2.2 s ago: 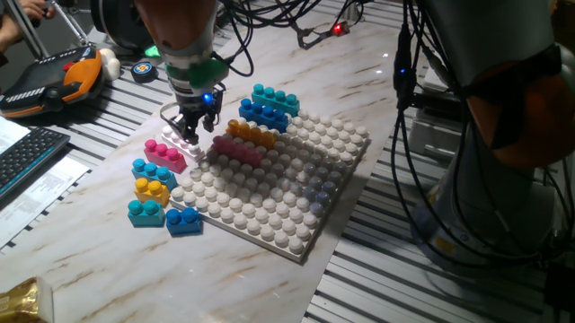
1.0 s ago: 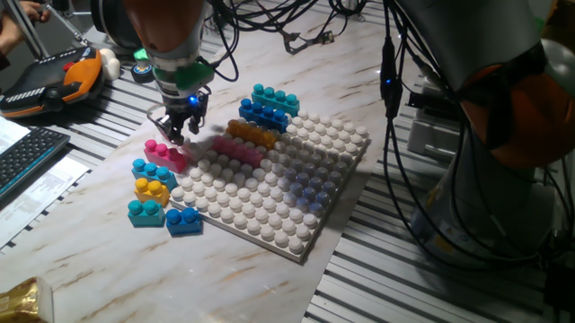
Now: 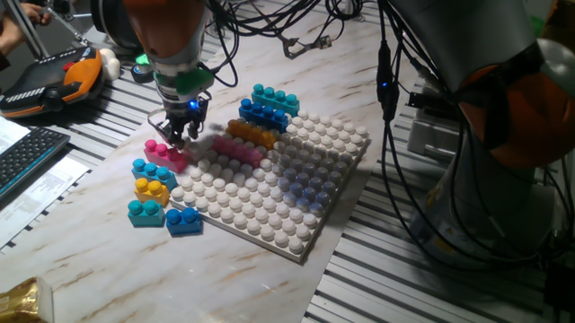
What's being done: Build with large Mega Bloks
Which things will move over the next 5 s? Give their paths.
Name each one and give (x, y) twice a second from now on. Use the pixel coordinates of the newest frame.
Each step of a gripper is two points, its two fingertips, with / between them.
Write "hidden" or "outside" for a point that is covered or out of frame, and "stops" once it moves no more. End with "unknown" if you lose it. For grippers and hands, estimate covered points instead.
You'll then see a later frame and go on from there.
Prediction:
white four-stud block: (182, 143) (183, 143) (185, 144) (187, 145) (189, 145) (189, 145) (196, 149) (205, 156) (215, 165) (222, 168) (224, 168)
gripper: (181, 149)/(193, 140) (182, 149)/(192, 142) (182, 143)/(190, 137) (185, 137)/(194, 131) (190, 142)/(198, 135) (190, 142)/(198, 135) (191, 147)/(200, 140) (208, 160)/(216, 153) (216, 165)/(223, 158) (219, 168)/(227, 161) (222, 171)/(229, 163)

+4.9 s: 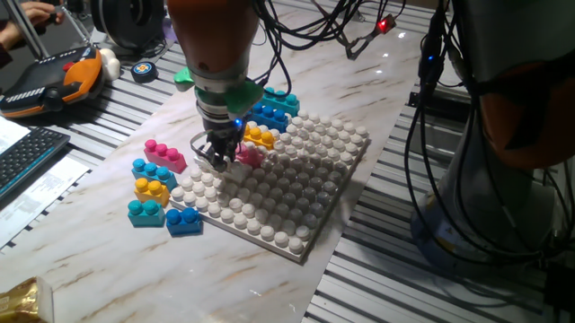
gripper: (221, 170)/(229, 163) (222, 172)/(229, 165) (222, 174)/(230, 167) (223, 177)/(230, 169) (222, 178)/(230, 171) (223, 178)/(231, 170) (220, 176)/(228, 167) (216, 172)/(229, 159) (215, 151)/(225, 141) (221, 128)/(221, 128) (222, 127)/(222, 126)

